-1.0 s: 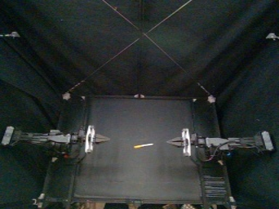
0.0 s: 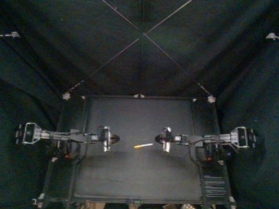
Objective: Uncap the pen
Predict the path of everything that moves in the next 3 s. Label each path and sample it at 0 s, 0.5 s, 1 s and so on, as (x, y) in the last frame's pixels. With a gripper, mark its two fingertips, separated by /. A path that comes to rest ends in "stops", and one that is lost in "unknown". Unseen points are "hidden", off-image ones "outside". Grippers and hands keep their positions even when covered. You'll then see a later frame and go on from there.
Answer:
white pen with orange cap: (143, 146) (143, 146) (143, 145) (140, 143) (137, 141) stops
left gripper: (120, 138)/(120, 140) (123, 136)/(123, 143) (125, 134)/(125, 145) (126, 134)/(126, 144) (129, 135)/(129, 144) (131, 138)/(131, 143) (131, 139)/(131, 142)
right gripper: (155, 138)/(155, 140) (150, 140)/(150, 146) (148, 143)/(148, 147) (145, 142)/(145, 144) (142, 140)/(142, 142) stops

